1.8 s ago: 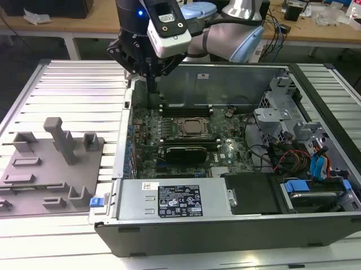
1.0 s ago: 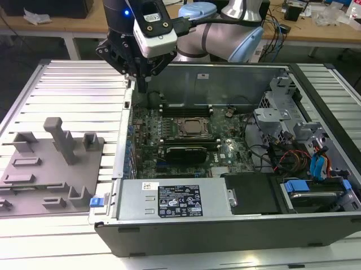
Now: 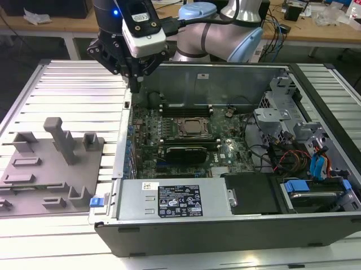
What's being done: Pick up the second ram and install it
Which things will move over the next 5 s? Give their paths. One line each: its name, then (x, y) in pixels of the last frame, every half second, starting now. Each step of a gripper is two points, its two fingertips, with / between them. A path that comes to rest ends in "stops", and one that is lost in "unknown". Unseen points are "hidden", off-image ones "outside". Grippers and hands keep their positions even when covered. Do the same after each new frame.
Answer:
gripper: (134, 91)/(134, 91) (131, 91)/(131, 91) (128, 91)/(128, 91) (123, 91)/(123, 91) (118, 91)/(117, 91) (114, 92)/(114, 92) (110, 92)/(110, 92) (105, 92)/(105, 92) (100, 92)/(100, 92) (96, 92)/(95, 92) (92, 92)/(92, 92)

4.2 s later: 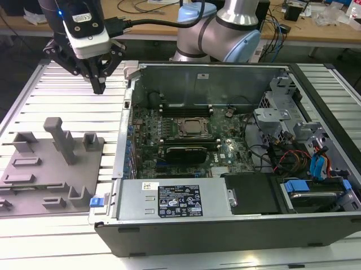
gripper: (99, 92)/(98, 92) (94, 92)/(94, 92) (91, 93)/(91, 93) (88, 93)/(88, 93) (85, 93)/(84, 93) (81, 93)/(81, 93) (75, 93)/(75, 93) (70, 94)/(70, 94) (66, 94)/(66, 94) (60, 94)/(60, 94) (55, 94)/(55, 94)

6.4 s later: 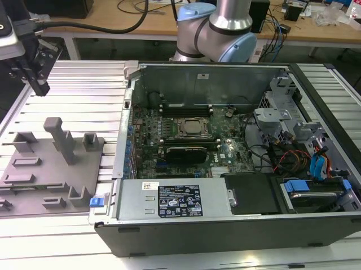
gripper: (43, 95)/(42, 95) (36, 95)/(36, 95) (32, 96)/(32, 96) (29, 96)/(29, 96) (26, 96)/(25, 96) (22, 97)/(22, 97) (19, 97)/(19, 97) (17, 97)/(16, 97) (13, 97)/(13, 97) (10, 98)/(10, 98) (5, 98)/(5, 98)

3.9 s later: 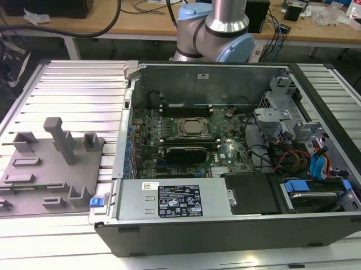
gripper: (14, 97)/(14, 97) (10, 98)/(10, 98) (6, 98)/(6, 98) (2, 102)/(2, 102) outside (1, 120)/(0, 120) (2, 129)/(2, 129) stops

